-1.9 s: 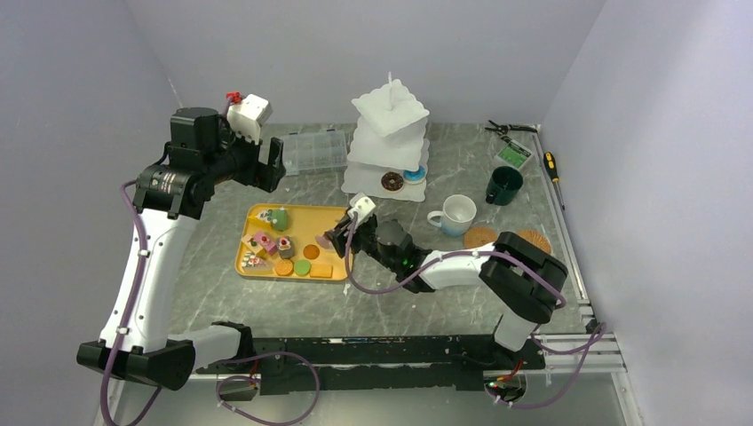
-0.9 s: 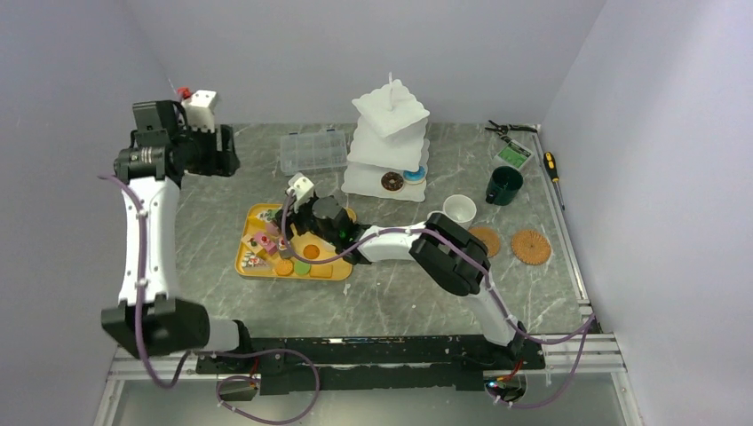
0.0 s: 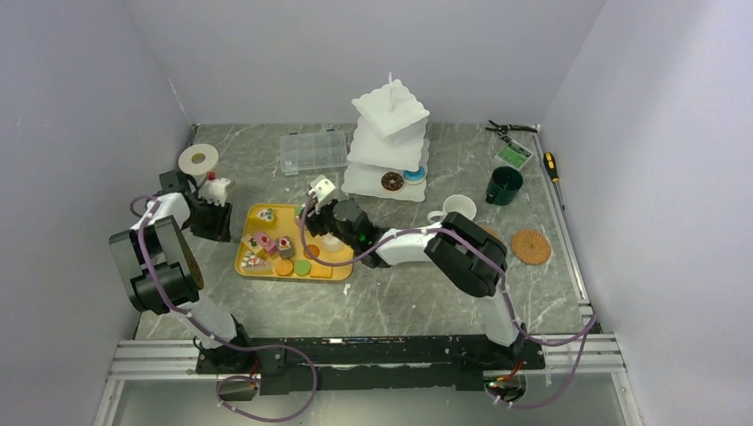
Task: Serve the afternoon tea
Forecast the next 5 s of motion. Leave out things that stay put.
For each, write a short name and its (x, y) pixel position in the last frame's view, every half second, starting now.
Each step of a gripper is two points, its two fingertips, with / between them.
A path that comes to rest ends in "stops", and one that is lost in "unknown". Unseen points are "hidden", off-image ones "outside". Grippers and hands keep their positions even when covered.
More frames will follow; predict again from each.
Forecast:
green roll cake: (302, 213) (321, 212) (359, 185) (402, 157) (413, 143) (414, 134) stops
pink serving tongs: (309, 220) (329, 220) (367, 193) (410, 164) (420, 150) (421, 140) (409, 153) (392, 173) (357, 208) (311, 241) (296, 244)
yellow tray: (294, 242) (302, 242) (307, 243) stops
robot's left gripper: (220, 236)/(230, 239) (237, 235)/(247, 239) (229, 210)/(250, 215) (219, 205)/(243, 208) stops
robot's right gripper: (300, 215)/(311, 205) (320, 216)/(331, 205) (374, 157)/(387, 148) (406, 155)/(419, 148) (423, 144)/(436, 139) (419, 129)/(432, 124) (410, 130)/(428, 123) (407, 144)/(429, 134) (350, 208)/(367, 189) (300, 248)/(313, 229) (287, 239)/(300, 222)

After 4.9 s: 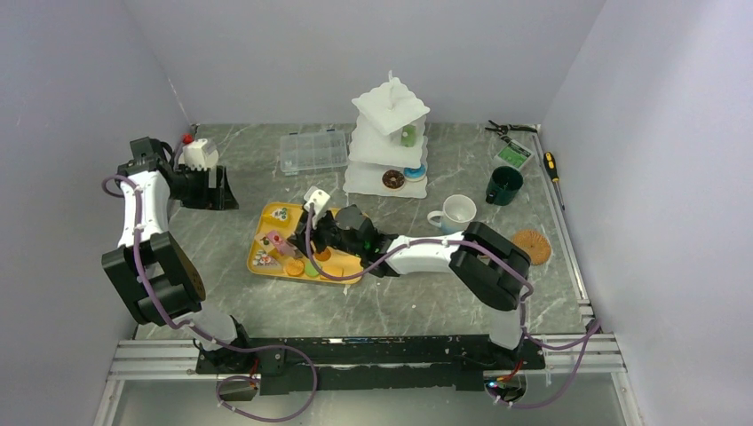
chocolate roll cake: (298, 247) (298, 247) (298, 247) (303, 236) (358, 154) (386, 149) (407, 150) stops
pink serving tongs: (296, 244) (295, 244) (300, 245) (309, 238) (366, 156) (393, 152) (412, 154) (405, 152) (404, 145) (337, 207) (291, 244)
robot's right gripper: (288, 239)/(300, 222) (286, 238)/(299, 221) (290, 243)/(303, 225) (300, 230)/(308, 221) (360, 152)/(370, 145) (395, 149)/(406, 143) (406, 147)/(416, 142) (397, 145)/(414, 135) (395, 144)/(416, 132) (317, 210)/(334, 191) (282, 241)/(296, 221)

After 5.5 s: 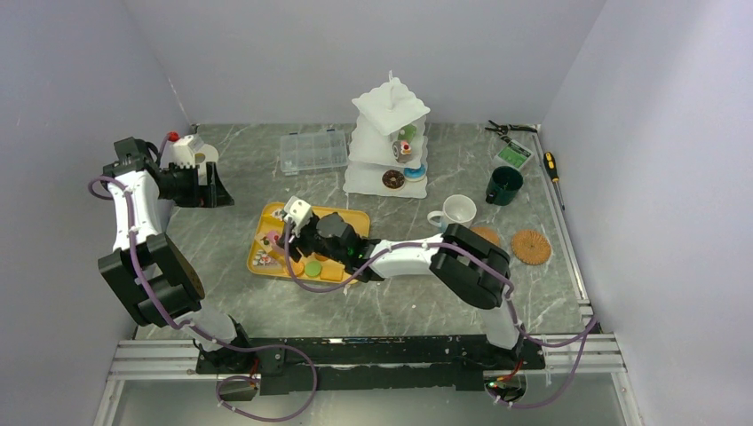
pink roll cake: (277, 241) (286, 233) (295, 224) (337, 160) (372, 148) (385, 149) stops
pink serving tongs: (284, 244) (293, 236) (302, 228) (347, 166) (379, 154) (391, 154) (389, 153) (400, 148) (415, 161) (419, 170) (421, 171)
robot's left gripper: (209, 201)/(233, 201) (208, 201)/(232, 201) (209, 201)/(232, 201) (210, 201)/(233, 200) (210, 199)/(233, 199) (211, 198)/(234, 198) (240, 178)/(262, 184) (296, 125)/(313, 140) (358, 97)/(363, 116) (382, 96)/(383, 115) (396, 98)/(397, 116)
robot's right gripper: (277, 242)/(289, 223) (283, 235)/(292, 223) (297, 226)/(305, 216) (342, 158)/(353, 150) (375, 154)/(386, 147) (387, 149)/(398, 143) (380, 149)/(398, 140) (390, 141)/(409, 131) (410, 164)/(428, 155) (411, 166)/(428, 158) (414, 171)/(430, 163)

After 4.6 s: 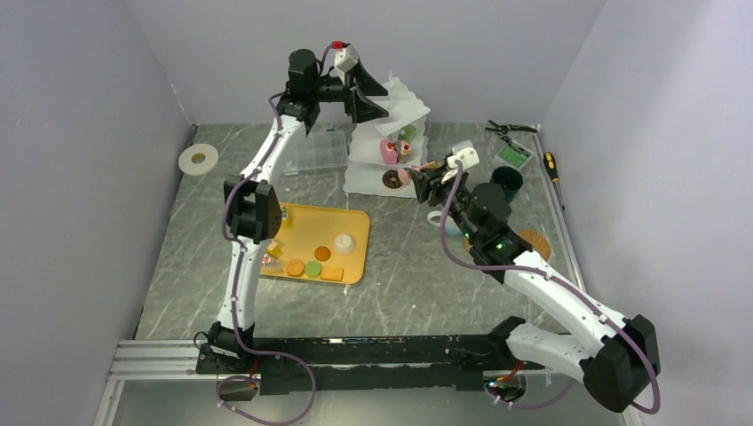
chocolate roll cake: (404, 151) (404, 151) (407, 150) (414, 149) (422, 147) stops
pink roll cake: (388, 152) (388, 152) (392, 152) (398, 152) (404, 152) stops
robot's left gripper: (388, 94)/(389, 114) (397, 101)/(398, 116) (398, 100)/(398, 101) (406, 100)/(406, 101) (410, 100)/(410, 100) (397, 98)/(404, 103) (384, 73)/(394, 87) (398, 102)/(402, 114) (401, 99)/(403, 116) (406, 103)/(406, 113) (410, 102)/(410, 102)

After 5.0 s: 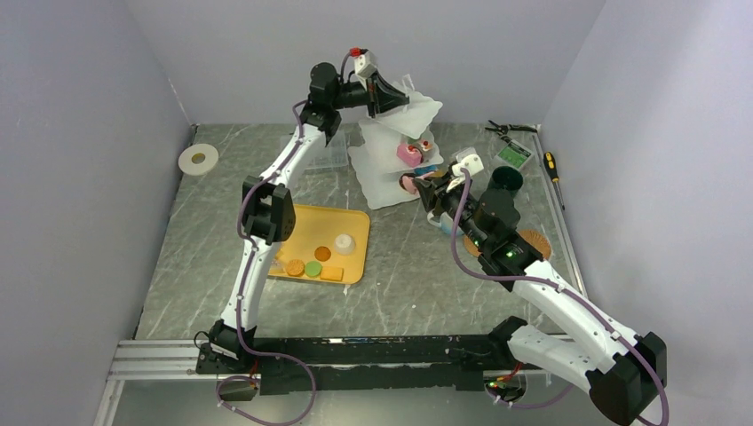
pink roll cake: (409, 154) (415, 151) (420, 147) (422, 141) (416, 144) stops
pink serving tongs: (424, 180) (425, 180) (426, 180) (427, 182) (427, 183) (422, 186) (400, 196) (339, 204) (292, 210) (286, 214) (284, 216)
chocolate donut: (408, 180) (413, 176) (418, 172) (422, 166) hidden hidden hidden hidden hidden hidden hidden
robot's left gripper: (410, 101)/(410, 101) (412, 97)/(412, 97) (418, 97)/(418, 97) (416, 95)/(416, 95) (409, 98)/(409, 98) (394, 93)/(409, 101) (362, 87)/(392, 105) (246, 110)/(281, 116) (190, 159)/(220, 153) stops
robot's right gripper: (415, 178)/(427, 171) (415, 178)/(427, 172) (418, 178)/(430, 172) (420, 180)/(431, 174) (420, 180)/(431, 174) (416, 182)/(429, 175) (396, 191)/(409, 182) (332, 201)/(343, 186) (282, 207)/(290, 189) (269, 211)/(278, 192) (268, 215)/(275, 195)

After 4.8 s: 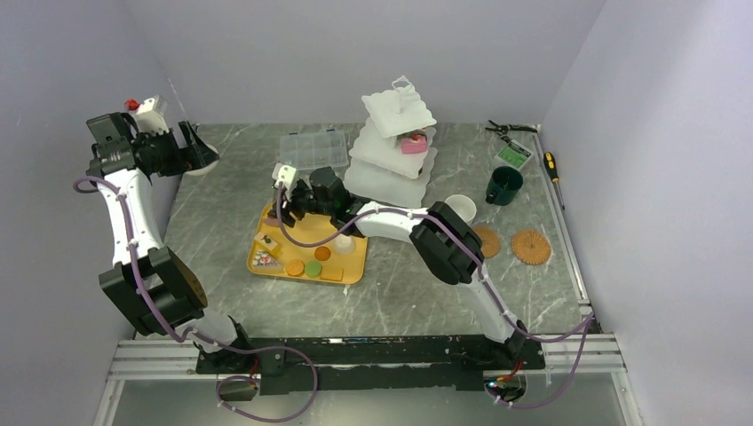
yellow cake wedge: (278, 217) (285, 214) (299, 205) (357, 191) (400, 183) hidden hidden hidden hidden (408, 191) (408, 191)
pink serving tongs: (281, 217) (290, 215) (306, 207) (365, 195) (404, 190) (408, 191) (409, 192) (409, 192) (393, 194) (334, 214) (282, 236)
robot's right gripper: (268, 214)/(276, 194) (270, 213)/(274, 200) (293, 204)/(299, 193) (357, 188)/(368, 180) (400, 182)/(412, 176) (405, 180)/(417, 175) (405, 181)/(417, 177) (401, 182)/(421, 176) (383, 187)/(405, 179) (323, 222)/(342, 207) (272, 239)/(287, 220)

